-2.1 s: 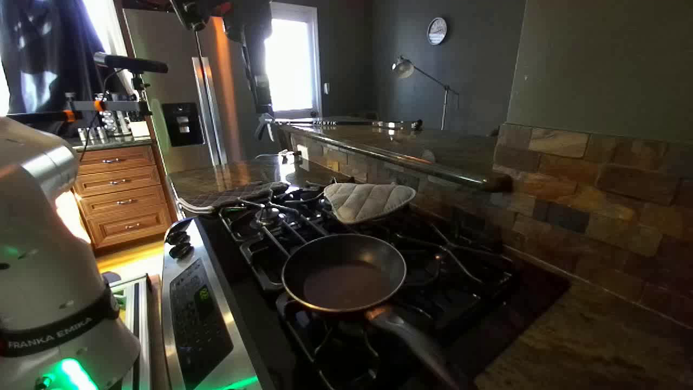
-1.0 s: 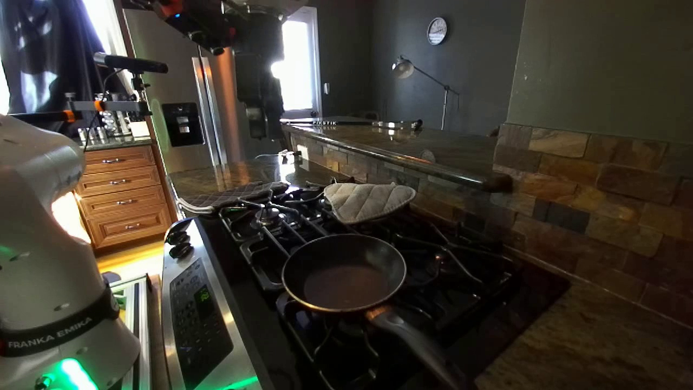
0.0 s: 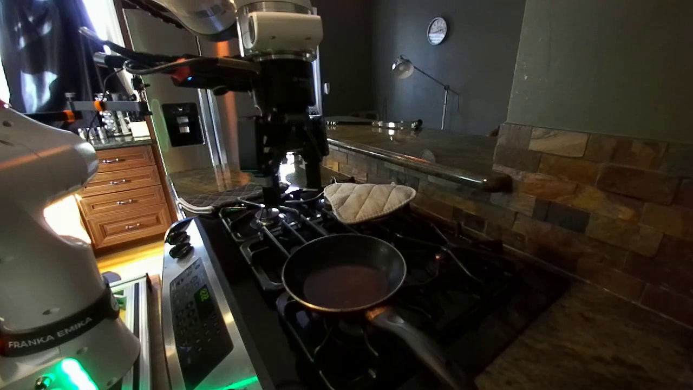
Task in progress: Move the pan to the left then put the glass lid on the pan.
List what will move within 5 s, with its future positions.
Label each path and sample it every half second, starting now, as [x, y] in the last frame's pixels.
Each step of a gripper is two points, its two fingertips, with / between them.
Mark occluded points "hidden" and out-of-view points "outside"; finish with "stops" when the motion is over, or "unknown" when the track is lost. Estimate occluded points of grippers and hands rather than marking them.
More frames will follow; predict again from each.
black frying pan: [358, 288] [358, 288] [358, 288] [358, 288] [358, 288] [358, 288] [358, 288] [359, 288] [361, 287] [358, 283] [352, 273]
gripper: [276, 205]/[314, 190] [302, 255]/[350, 230] [323, 290]/[372, 262] [354, 314]/[402, 283] [357, 332]/[406, 301] [353, 336]/[402, 308] [363, 335]/[396, 316] [365, 335]/[399, 316] [370, 332]/[394, 318] [370, 328]/[393, 314] [370, 315]/[391, 301]

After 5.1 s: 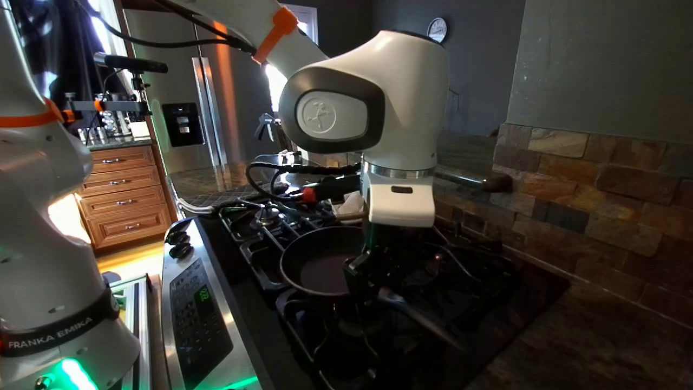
black frying pan: [351, 272] [337, 256] [318, 246] [315, 243] [311, 239] [306, 234] [299, 224] [288, 213] [280, 206] [275, 202] [272, 198]
gripper: [370, 313]/[390, 299] [360, 291]/[376, 279] [341, 276]/[357, 265] [335, 266]/[350, 255] [334, 267]/[350, 256] [333, 263]/[347, 253] [325, 248]/[337, 239] [314, 233]/[326, 226] [305, 225]/[317, 218] [298, 219]/[308, 213] [296, 215]/[306, 209]

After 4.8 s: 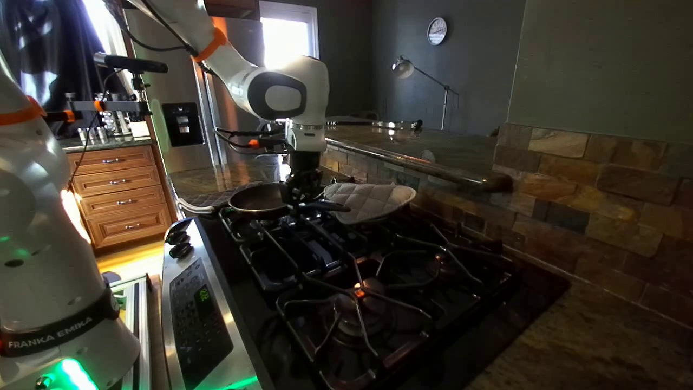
gripper: [295, 217]/[306, 211] [295, 213]/[306, 207] [295, 213]/[304, 207] [294, 212]/[304, 207] [290, 211]/[309, 201] [297, 200]/[316, 189] [325, 180]/[333, 169] [347, 172]/[344, 162] [356, 174]/[350, 164] [364, 188]/[354, 177] [368, 196]/[356, 185]

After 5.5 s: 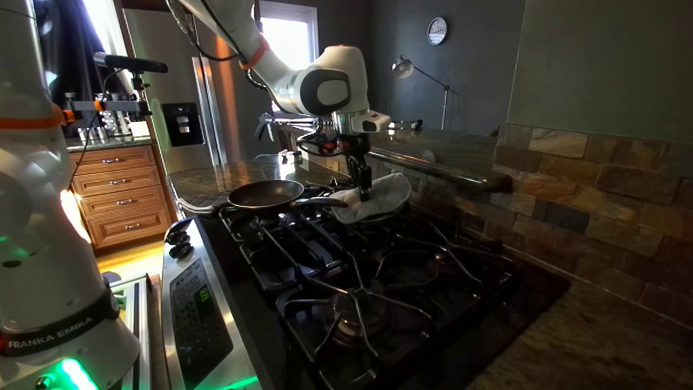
grey quilted pot holder: [371, 198] [373, 193] [375, 196] [377, 198] [378, 198] [379, 196] [380, 195] [382, 197] [385, 202] [386, 206] [387, 210]
glass lid: [371, 208] [373, 207] [374, 207] [376, 207] [378, 207] [380, 206] [381, 205] [383, 207] [386, 212] [387, 216] [388, 219]
gripper: [365, 200]/[359, 192] [364, 197]/[363, 194] [368, 198]/[362, 191] [383, 189]/[372, 176] [382, 198]/[370, 185] [385, 198]/[376, 190] [385, 196]/[378, 189] [387, 197]/[380, 190] [392, 201]/[385, 194] [391, 205]/[384, 197] [394, 211]/[387, 203]

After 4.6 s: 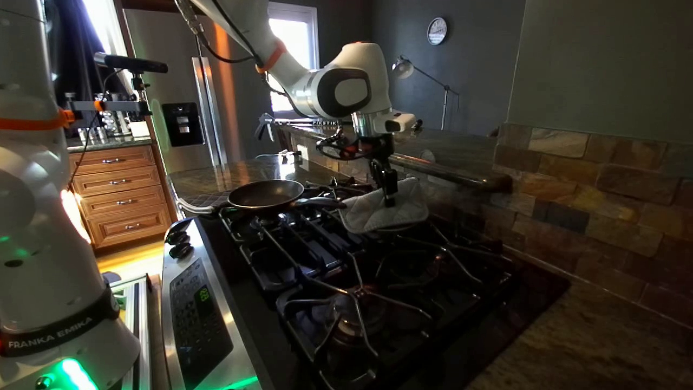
grey quilted pot holder: [386, 207] [387, 211] [389, 216] [389, 217] [389, 217] [388, 218] [391, 216] [393, 216] [396, 217] [398, 216] [399, 211]
glass lid: [387, 217] [388, 220] [390, 223] [389, 224] [390, 223] [390, 225] [393, 224] [396, 225] [399, 226] [401, 225] [402, 221]
gripper: [391, 205]/[384, 198] [395, 211]/[388, 203] [393, 213]/[381, 199] [387, 215]/[377, 203] [394, 209]/[383, 196] [393, 214]/[385, 204] [395, 211]/[388, 203] [396, 212]/[390, 204] [402, 217]/[396, 208] [402, 211]/[395, 202] [404, 207]/[397, 199]

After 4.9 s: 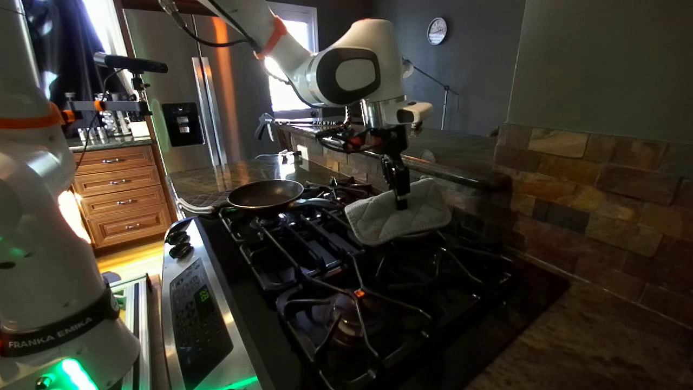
grey quilted pot holder: [398, 212] [399, 209] [394, 201] [382, 187] [361, 174] [336, 168] [310, 167] [286, 167] [271, 169] [265, 169] [263, 171]
glass lid: [402, 222] [403, 218] [398, 211] [387, 197] [365, 185] [340, 179] [314, 177] [291, 177] [277, 179] [271, 179] [269, 181]
gripper: [403, 208]/[396, 200] [404, 204]/[397, 195] [400, 199]/[394, 191] [390, 185]/[383, 179] [366, 169]/[359, 164] [341, 164]/[336, 160] [315, 162]/[312, 158] [293, 164]/[293, 162] [279, 168]/[281, 166] [271, 168]/[275, 165] [270, 169]/[274, 166]

